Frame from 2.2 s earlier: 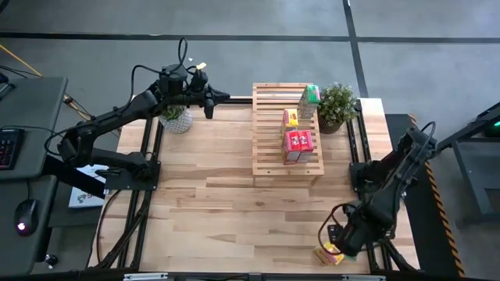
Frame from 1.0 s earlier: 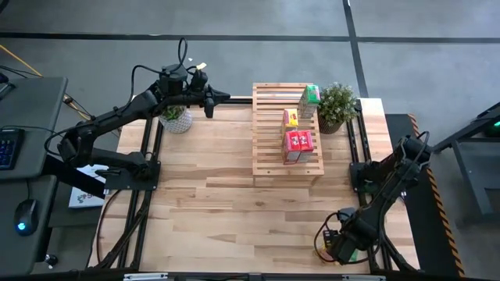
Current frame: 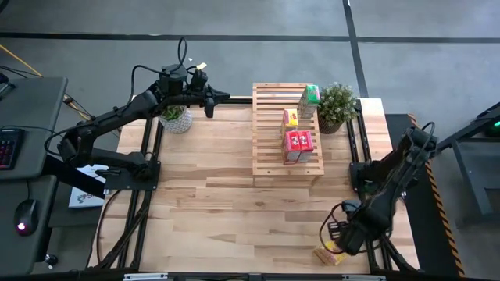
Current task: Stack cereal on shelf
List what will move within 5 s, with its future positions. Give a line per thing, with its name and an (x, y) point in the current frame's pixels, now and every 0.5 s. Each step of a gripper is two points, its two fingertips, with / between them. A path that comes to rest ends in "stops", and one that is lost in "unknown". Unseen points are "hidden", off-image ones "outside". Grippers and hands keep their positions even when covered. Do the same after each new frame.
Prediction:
green cereal box: (346, 242) (333, 188) (304, 115) (292, 83) (293, 93) (292, 97) (291, 100) stops
robot's left gripper: (229, 96)/(229, 96) (229, 94)/(229, 94) (230, 94)/(230, 94) (230, 89)/(230, 89) (228, 84)/(228, 84) stops
robot's right gripper: (349, 236)/(360, 235) (337, 194)/(342, 192) (310, 94)/(317, 89) (296, 80)/(305, 75) (294, 85)/(303, 80) (293, 91)/(303, 88) (293, 92)/(302, 89) (292, 92)/(302, 89) (292, 92)/(302, 89) (292, 92)/(302, 89) (288, 96)/(298, 93)

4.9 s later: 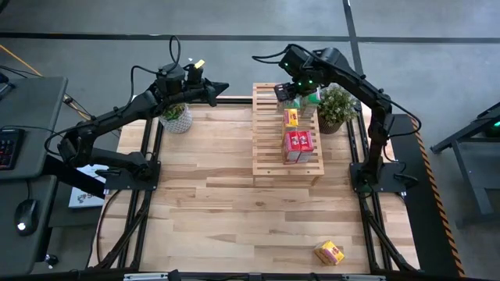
robot's left gripper: (228, 85)/(228, 85) (228, 85)/(228, 85) (228, 85)/(228, 85) (228, 85)/(228, 85) (228, 82)/(228, 82) (235, 85)/(235, 85) (238, 90)/(238, 90) (238, 90)/(238, 90) (238, 90)/(238, 90) (253, 88)/(253, 88) (272, 97)/(272, 97)
robot's right gripper: (288, 96)/(298, 93) (288, 96)/(298, 93) (286, 95)/(301, 91) (285, 89)/(300, 84) (298, 78)/(308, 74) (300, 81)/(300, 81) (295, 86)/(295, 86) (294, 87)/(294, 87) (293, 87)/(293, 87) (301, 78)/(301, 78) (298, 82)/(298, 82)

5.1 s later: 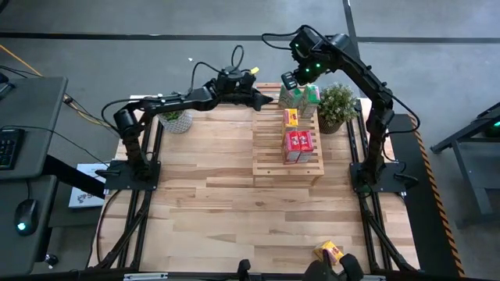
robot's left gripper: (273, 100)/(273, 100) (277, 101)/(277, 101) (277, 96)/(277, 96) (283, 102)/(283, 102) (286, 104)/(286, 104) (280, 95)/(280, 95) (280, 97)/(280, 97) (278, 94)/(278, 94) (277, 93)/(277, 93) (280, 95)/(280, 95) (282, 97)/(282, 97)
robot's right gripper: (297, 82)/(297, 82) (296, 84)/(296, 84) (294, 86)/(294, 86) (294, 85)/(294, 85) (297, 82)/(297, 82) (298, 81)/(298, 81) (298, 82)/(298, 82) (309, 72)/(309, 72) (322, 103)/(322, 103) (325, 111)/(325, 111) (319, 102)/(319, 102)

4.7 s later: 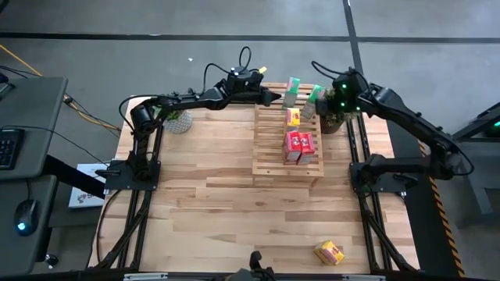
robot's right gripper: (321, 105)/(321, 105) (318, 98)/(318, 98) (325, 98)/(325, 98) (322, 105)/(322, 105) (317, 99)/(317, 99) (322, 103)/(322, 103) (314, 109)/(314, 109) (308, 106)/(308, 106) (314, 113)/(314, 113) (315, 100)/(315, 100) (311, 98)/(311, 98)

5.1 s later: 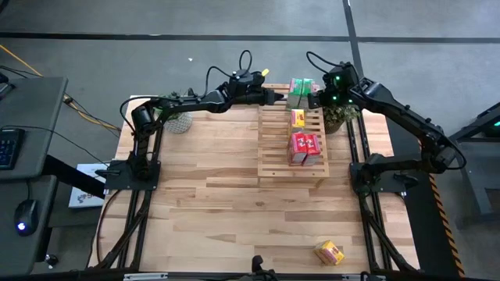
robot's left gripper: (283, 97)/(283, 97) (285, 96)/(285, 96) (274, 79)/(274, 79) (280, 90)/(280, 90) (282, 93)/(282, 93) (285, 96)/(285, 96) (285, 95)/(285, 95) (281, 88)/(281, 88) (260, 74)/(260, 74) (229, 86)/(229, 86) (224, 89)/(224, 89)
robot's right gripper: (311, 98)/(311, 98) (310, 99)/(310, 99) (316, 97)/(316, 97) (315, 92)/(315, 92) (311, 92)/(311, 92) (310, 92)/(310, 92) (310, 92)/(310, 92) (317, 90)/(317, 90) (329, 81)/(329, 81) (333, 73)/(333, 73) (341, 76)/(343, 67)

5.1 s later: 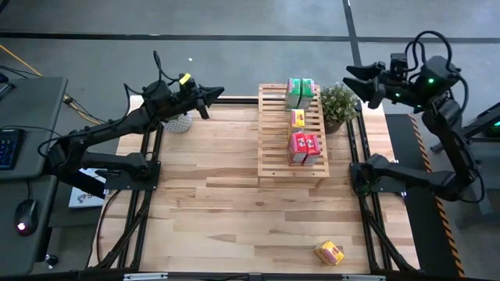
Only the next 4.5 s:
yellow cereal box: (329, 253) (329, 253) (329, 253) (329, 253) (329, 253) hidden hidden hidden (310, 108) (323, 107)
robot's right gripper: (343, 78)/(346, 68) (333, 113)/(330, 109) (318, 194)/(330, 189) (326, 254)/(347, 246) (326, 257)/(345, 246) (322, 261)/(340, 250) (326, 256)/(336, 249) (318, 257)/(322, 252) (315, 114)/(319, 111) (329, 107)/(333, 106)

